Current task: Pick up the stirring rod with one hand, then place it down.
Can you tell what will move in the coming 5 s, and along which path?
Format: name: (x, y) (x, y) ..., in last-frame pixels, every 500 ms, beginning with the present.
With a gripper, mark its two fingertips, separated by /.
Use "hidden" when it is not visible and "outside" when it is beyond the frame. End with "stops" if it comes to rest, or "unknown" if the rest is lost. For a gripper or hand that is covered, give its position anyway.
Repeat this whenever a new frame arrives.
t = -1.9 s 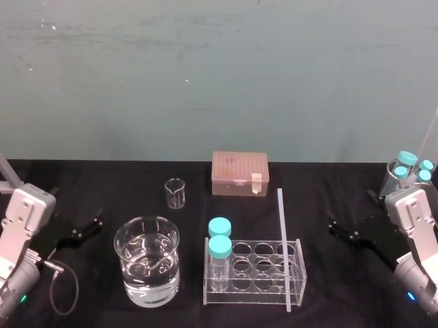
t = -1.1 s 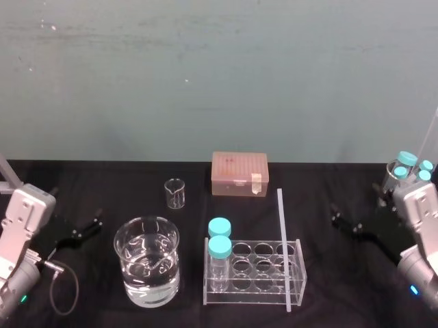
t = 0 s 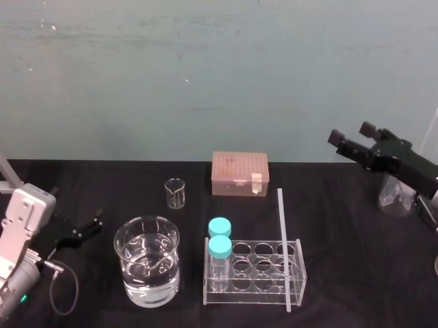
translucent white stirring rod: (285, 250) (285, 250) (285, 250) (285, 250) (285, 250) (285, 250) (285, 250) (285, 250) (284, 250) (283, 251) (285, 239)
robot's right gripper: (330, 132)/(359, 126) (311, 157)/(338, 149) (290, 184)/(314, 174) (267, 206)/(291, 195) (260, 213)/(282, 203) (257, 214)/(278, 204) (256, 218)/(277, 207) (257, 217)/(277, 206) (259, 216)/(275, 207) (265, 213)/(271, 210) (269, 212)/(271, 211)

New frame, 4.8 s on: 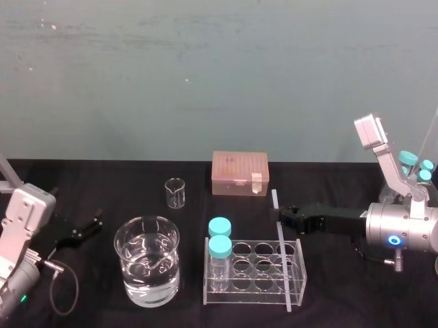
translucent white stirring rod: (282, 251) (290, 221) (298, 191) (305, 157) (310, 117) (311, 122) (311, 126) stops
robot's right gripper: (269, 212)/(271, 211) (269, 211)/(271, 210) (288, 171)/(290, 170) (310, 106)/(312, 105) (313, 74)/(316, 73) (311, 90)/(315, 89) stops

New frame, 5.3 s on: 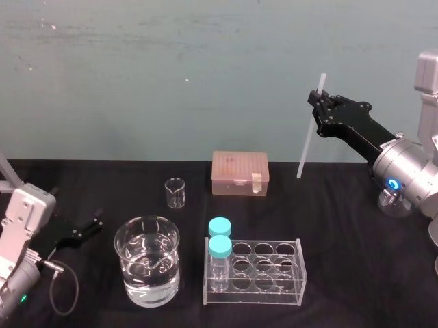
translucent white stirring rod: (311, 126) (311, 126) (315, 105) (330, 145) (313, 187) (300, 206) (295, 218) (291, 230) (289, 239) (289, 242) (288, 245)
robot's right gripper: (312, 92)/(315, 91) (312, 92)/(315, 91) (319, 70)/(322, 69) (331, 108)/(333, 106) (312, 153)/(313, 150) (295, 175)/(297, 172) (291, 186)/(293, 183) (284, 199)/(285, 197) (282, 212)/(283, 209) stops

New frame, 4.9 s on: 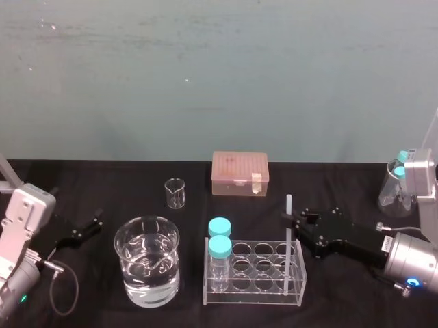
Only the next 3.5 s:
translucent white stirring rod: (288, 245) (288, 245) (287, 243) (286, 241) (291, 241) (302, 245) (307, 249) (307, 249)
robot's right gripper: (281, 216)/(282, 213) (281, 214)/(282, 212) (274, 219)/(283, 206) (269, 226)/(288, 200) (270, 214)/(290, 187) (285, 129)/(310, 107) (316, 91)/(356, 81) (344, 125)/(387, 123)

